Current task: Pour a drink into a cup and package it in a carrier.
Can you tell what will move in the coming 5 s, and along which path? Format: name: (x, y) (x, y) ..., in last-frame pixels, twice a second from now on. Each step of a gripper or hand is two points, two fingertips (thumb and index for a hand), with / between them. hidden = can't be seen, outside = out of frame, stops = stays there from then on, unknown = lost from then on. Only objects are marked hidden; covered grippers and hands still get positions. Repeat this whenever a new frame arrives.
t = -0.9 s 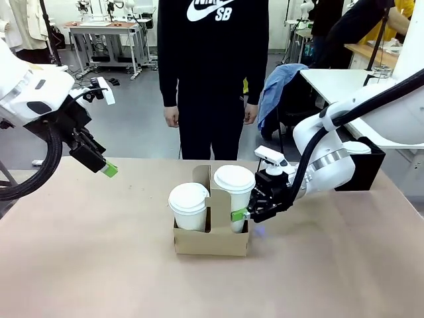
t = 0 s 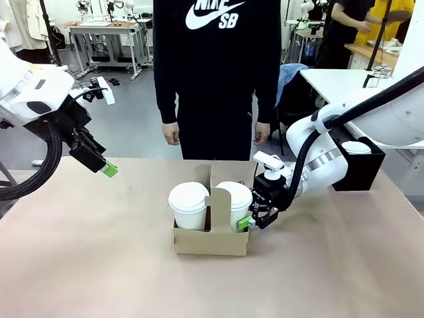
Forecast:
white lidded paper cup: (233, 212) (233, 212) (233, 212) (233, 212) (233, 212) (233, 212) (234, 205) (237, 193) (242, 171) (264, 126) (297, 95)
white lidded paper cup: (189, 213) (189, 213) (189, 213) (189, 213) (189, 213) (189, 213) (193, 207) (198, 197) (210, 179) (251, 134) (300, 99)
brown cardboard cup carrier: (211, 220) (211, 220) (211, 220) (211, 220) (211, 220) (211, 220) (213, 214) (218, 204) (226, 185) (256, 140) (296, 105)
hand on the left: (177, 140)/(176, 145) (179, 151)/(176, 155) (178, 158)/(174, 163) (173, 160)/(168, 166) (175, 161)/(170, 167) (182, 153)/(179, 159) (194, 150)/(194, 157) (209, 154)/(214, 161) (228, 145)/(237, 152) (264, 99)/(272, 103) (308, 66)/(310, 70)
hand on the right: (256, 140)/(257, 144) (257, 144)/(257, 149) (257, 149)/(257, 154) (255, 155)/(258, 159) (259, 159)/(264, 163) (268, 160)/(273, 165) (269, 155)/(273, 160) (266, 145)/(268, 149) (263, 136)/(264, 141) outside (248, 115)/(248, 118)
robot's right gripper: (215, 206)/(236, 225) (226, 196)/(245, 216) (275, 181)/(281, 202) (344, 188)/(331, 201) (346, 192)/(331, 202) stops

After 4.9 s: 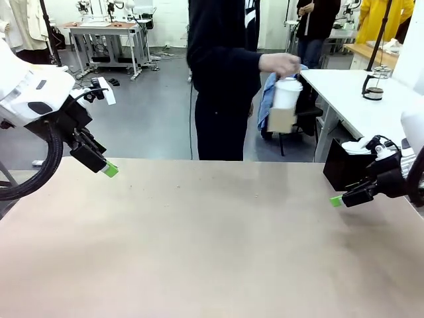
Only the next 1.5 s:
white lidded paper cup: (287, 98) (337, 82) (372, 85) (382, 87)
white lidded paper cup: (285, 103) (360, 83) (398, 84) hidden
brown cardboard cup carrier: (284, 109) (347, 87) (384, 89) (392, 91)
hand on the left: (295, 68)/(298, 72) (358, 58)/(358, 62) (399, 64)/(402, 66) (405, 64)/(408, 66)

